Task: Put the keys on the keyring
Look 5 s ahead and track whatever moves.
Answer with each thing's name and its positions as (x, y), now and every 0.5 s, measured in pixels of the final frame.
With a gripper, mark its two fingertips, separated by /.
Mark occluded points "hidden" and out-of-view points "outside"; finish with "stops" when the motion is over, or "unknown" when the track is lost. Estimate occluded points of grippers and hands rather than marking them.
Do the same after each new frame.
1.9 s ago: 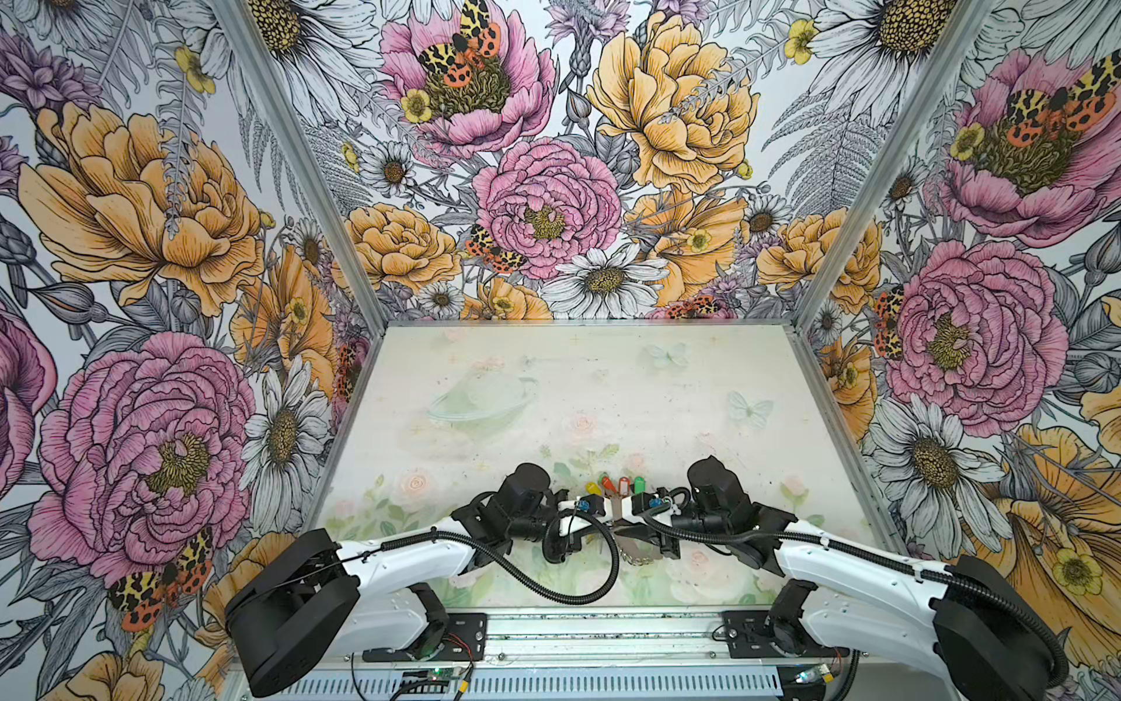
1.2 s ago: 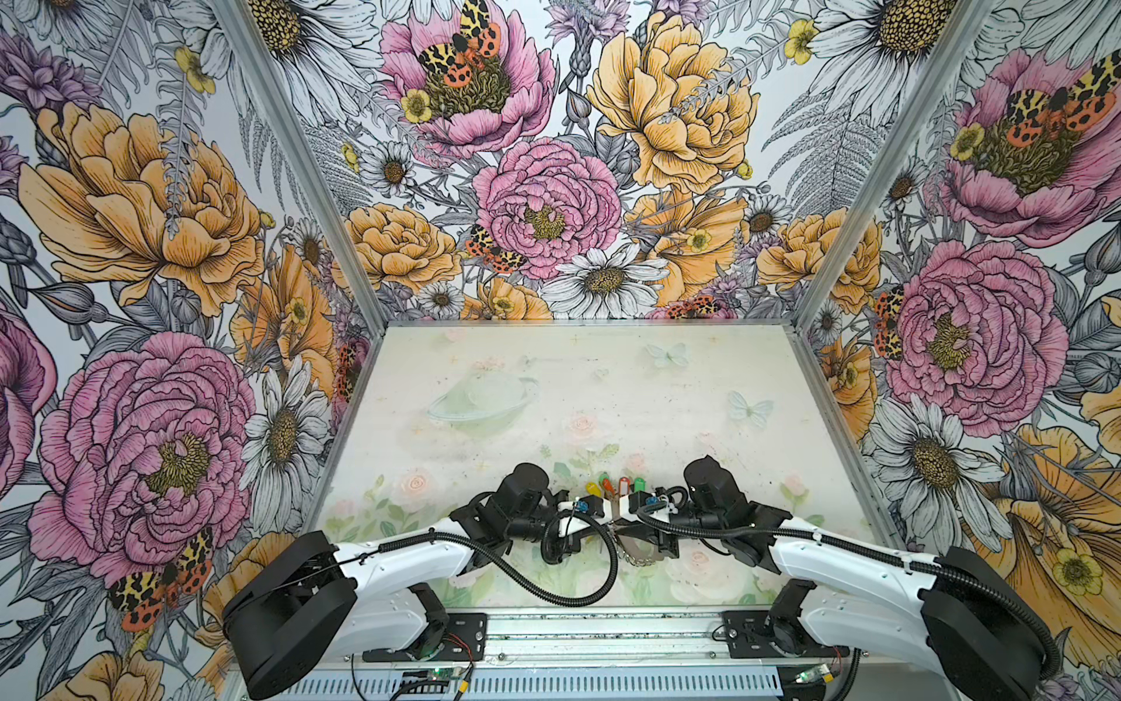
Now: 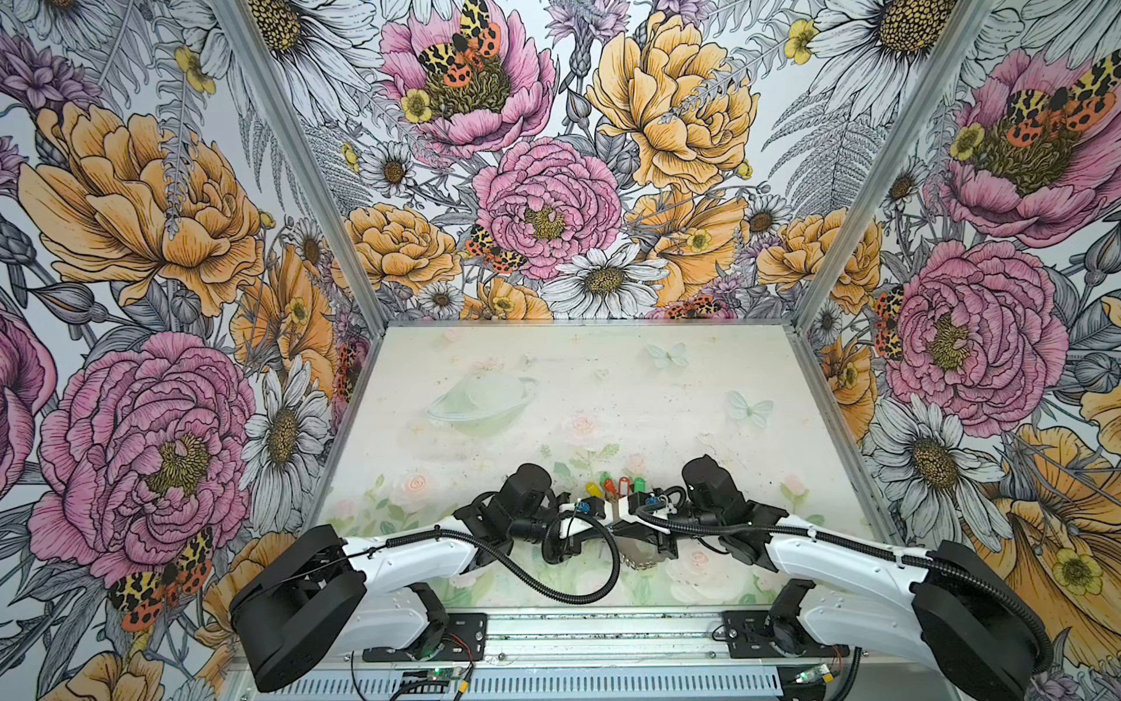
robot's left gripper: (606, 533)/(606, 534) (606, 533)/(606, 533) (607, 532)/(607, 532) (606, 517)/(607, 527) (601, 509)/(603, 522) (604, 517)/(605, 530) (609, 528)/(609, 537) (610, 529)/(610, 529) (610, 521)/(610, 525) stops

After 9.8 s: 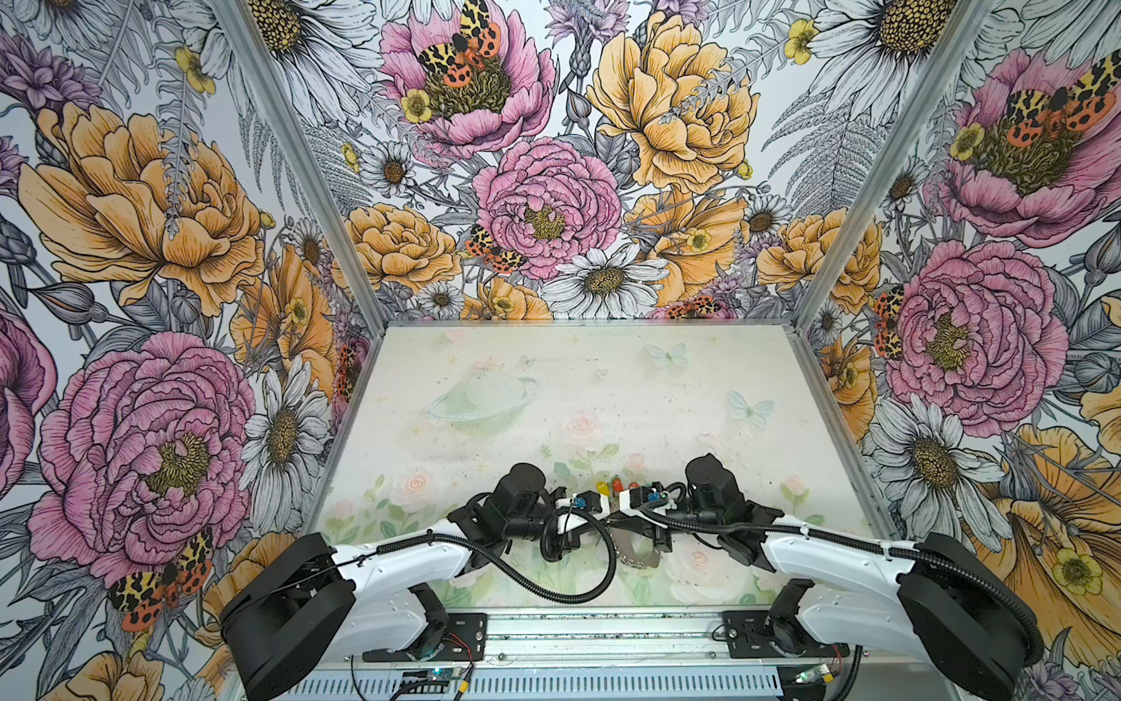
robot's left gripper: (605, 524)/(605, 525) (605, 522)/(605, 523) (605, 520)/(605, 523) (605, 505)/(607, 515) stops

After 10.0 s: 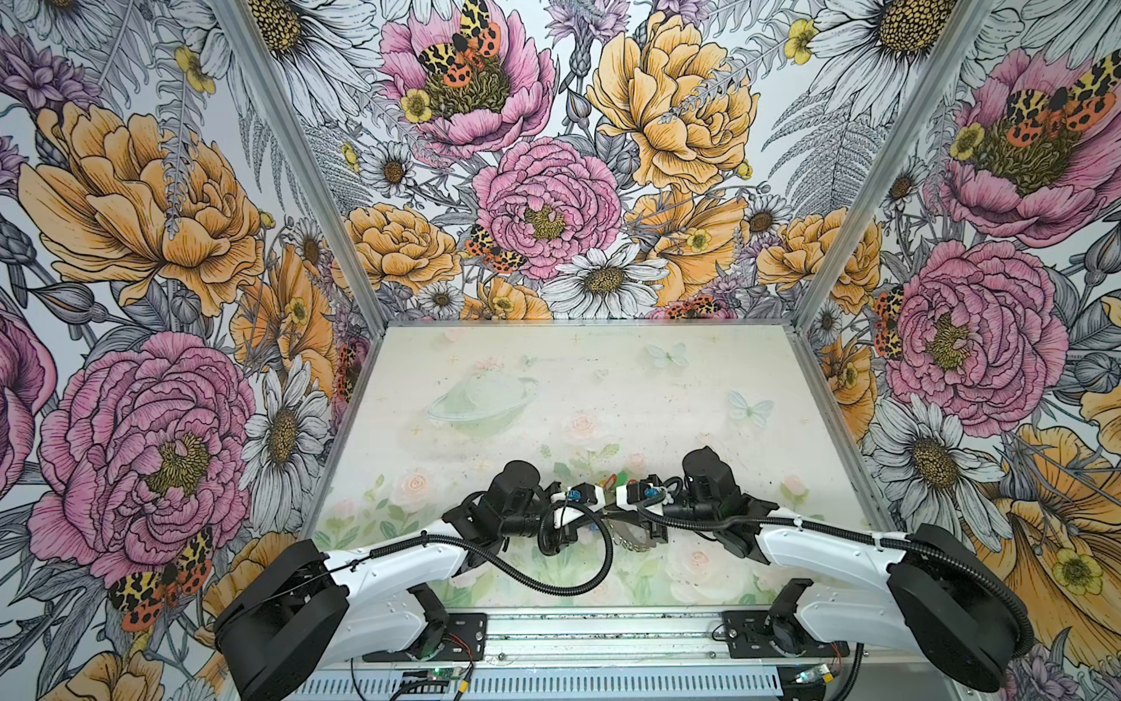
metal keyring with colored tags: (627, 513) (627, 513) (625, 513) (619, 515) (614, 517) (612, 517) (611, 517) (610, 519) (614, 520) (610, 522) (607, 527)
robot's left gripper: (602, 517)/(602, 517) (601, 518)/(601, 518) (602, 509)/(604, 516) (603, 508)/(604, 514) (603, 504)/(603, 505) (600, 496)/(602, 504) (597, 492)/(600, 501) (591, 484)/(595, 494) stops
robot's right gripper: (605, 515)/(605, 509) (604, 514)/(604, 513) (605, 509)/(605, 508) (605, 502)/(605, 502) (611, 496)/(611, 496) (609, 492)/(609, 491) (608, 493)/(608, 492) (608, 498)/(608, 497) (608, 496)/(608, 495) (608, 501)/(608, 500) (611, 506)/(611, 505)

